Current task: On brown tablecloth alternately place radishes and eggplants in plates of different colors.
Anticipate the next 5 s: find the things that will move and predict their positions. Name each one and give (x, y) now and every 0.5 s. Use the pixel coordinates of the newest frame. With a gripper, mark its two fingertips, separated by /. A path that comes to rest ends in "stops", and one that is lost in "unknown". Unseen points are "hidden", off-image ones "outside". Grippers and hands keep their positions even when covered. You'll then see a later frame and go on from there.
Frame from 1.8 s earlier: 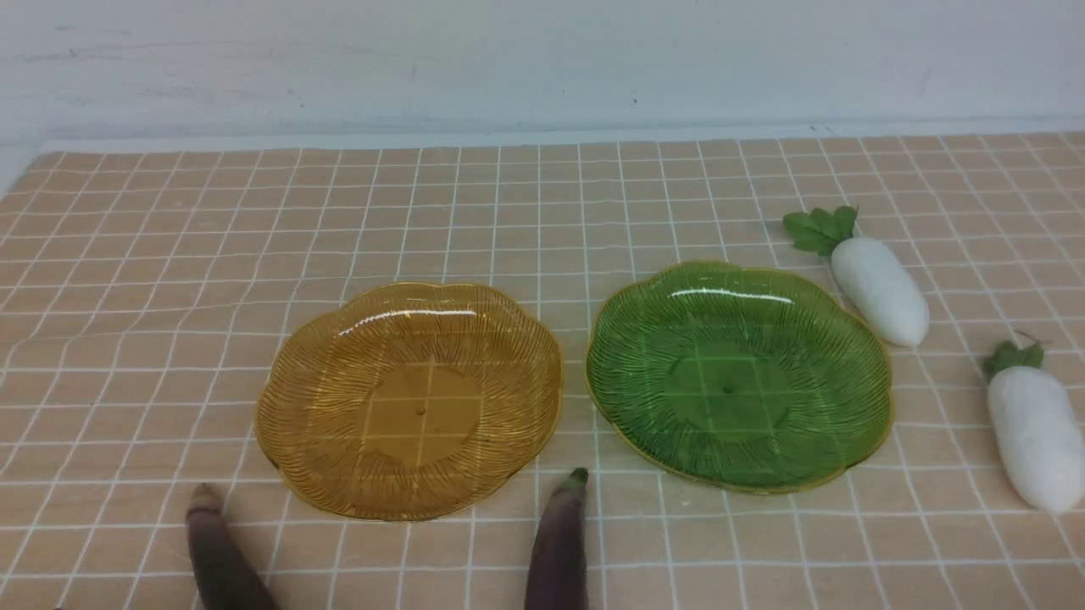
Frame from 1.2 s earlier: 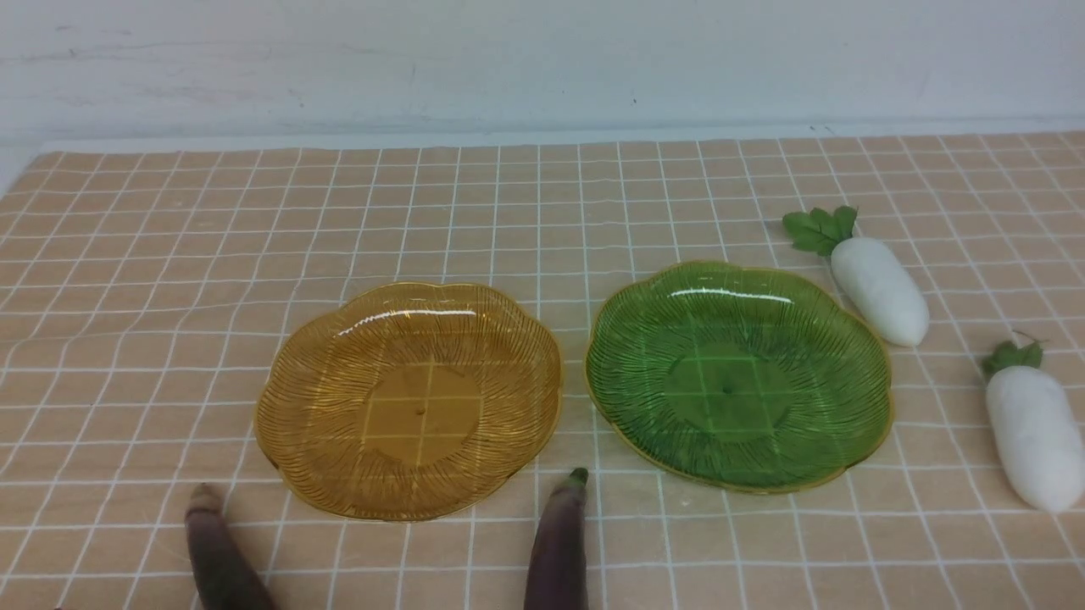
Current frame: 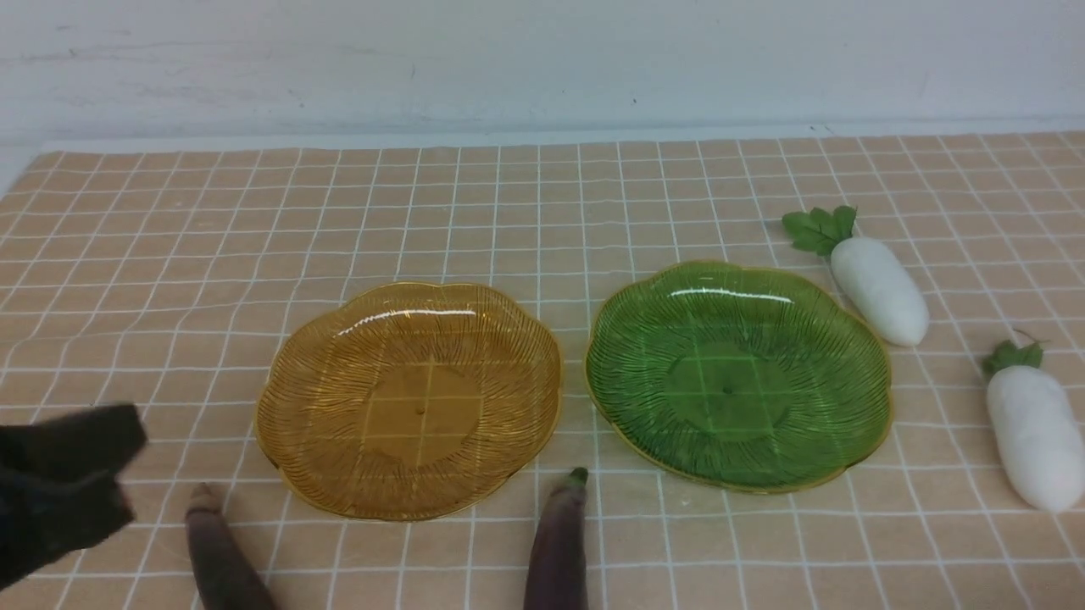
dark purple eggplant: (229, 571) (229, 571) (229, 571) (220, 575) (277, 436) (343, 372) (348, 392) (331, 393) stops
purple eggplant with green stem: (558, 559) (558, 559) (558, 559) (558, 559) (558, 559) (558, 559) (558, 559) (558, 559) (554, 545) (536, 475) (474, 401)
robot's left gripper: (133, 425)/(133, 425) (220, 552)/(220, 552) (171, 554)/(220, 539) outside/(250, 600) (322, 340)/(356, 336) (342, 357)/(400, 360) (382, 330)/(393, 332) (518, 504)/(533, 511) (522, 568)/(608, 604) (558, 476)/(594, 488) (446, 358)/(482, 365)
robot's right gripper: outside outside outside outside outside outside outside outside outside (1067, 363)/outside (1000, 429)/(1081, 439)

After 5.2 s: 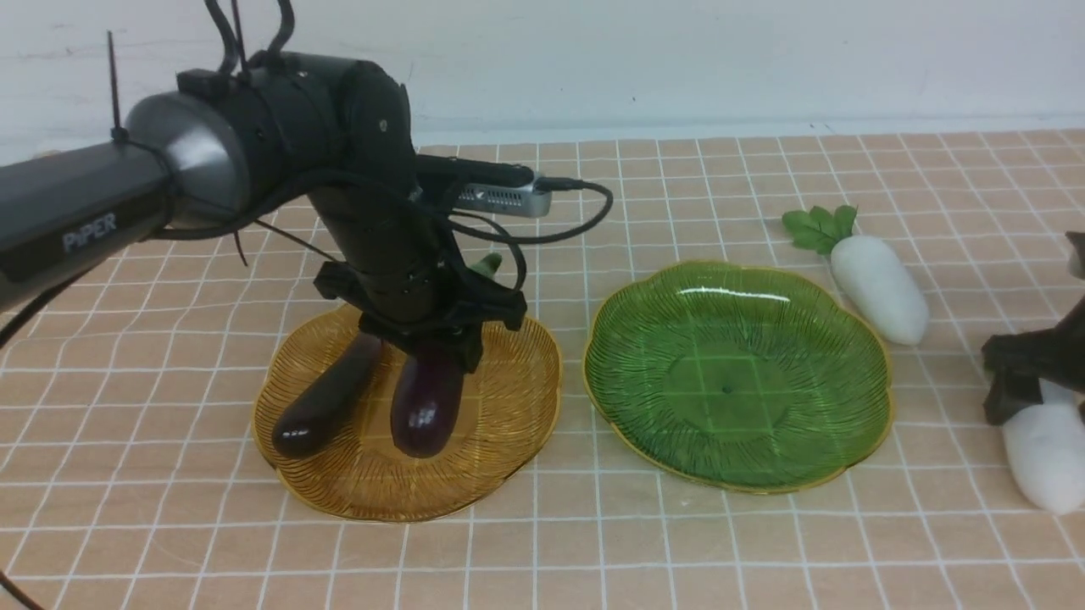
purple eggplant with green stem: (437, 369) (398, 400) (390, 396) (381, 391) stops
white radish with leaves: (1041, 434) (1049, 346) (868, 352) (687, 358) (699, 358) stops
white radish with leaves: (870, 280) (870, 280) (870, 280) (870, 280) (870, 280) (882, 266) (832, 205) (778, 349) stops
robot's left gripper: (444, 363)/(492, 373) (426, 332)/(470, 344) (440, 297)/(440, 297) (424, 270)/(424, 270) (404, 243)/(404, 243) (349, 263)/(349, 263) (251, 185)/(251, 185) (183, 221)/(183, 221) (164, 387)/(164, 387) (197, 395)/(197, 395) outside
robot's right gripper: (1006, 430)/(1076, 438) (924, 277)/(989, 287) (720, 329)/(774, 330) (752, 266)/(825, 250) (850, 267)/(916, 262) (843, 278)/(898, 276) (767, 288)/(825, 291) (783, 238)/(859, 236) outside outside outside

